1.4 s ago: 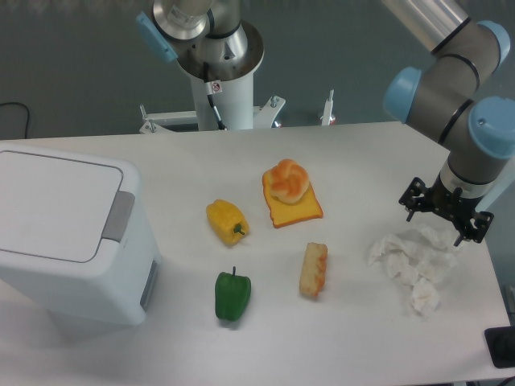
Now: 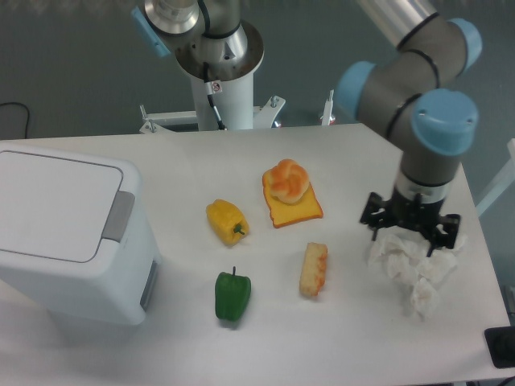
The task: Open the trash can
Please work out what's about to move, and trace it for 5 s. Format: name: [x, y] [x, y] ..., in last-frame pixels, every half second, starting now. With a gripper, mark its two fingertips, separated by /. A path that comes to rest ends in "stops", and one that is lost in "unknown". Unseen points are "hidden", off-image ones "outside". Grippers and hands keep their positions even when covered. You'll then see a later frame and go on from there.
gripper: [430, 250]/[381, 234] [369, 253]/[315, 244] [314, 261]/[258, 252] [281, 256]/[222, 246] [258, 252]/[197, 242] [212, 246]/[152, 235] [194, 226]/[135, 214] [189, 223]/[131, 210] [191, 232]/[132, 221] [189, 236]/[130, 225] [184, 235]/[126, 223]

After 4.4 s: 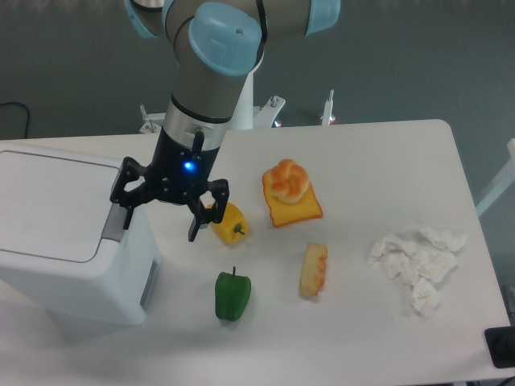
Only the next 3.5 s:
white trash can lid: [52, 206] [52, 205] [51, 205] [14, 152] hidden hidden hidden hidden
gripper: [190, 236]/[131, 225] [184, 235]/[126, 223] [185, 235]/[126, 224] [185, 236]/[126, 225] [184, 234]/[125, 223] [215, 237]/[155, 227] [310, 250]/[256, 241] [364, 257]/[319, 237]

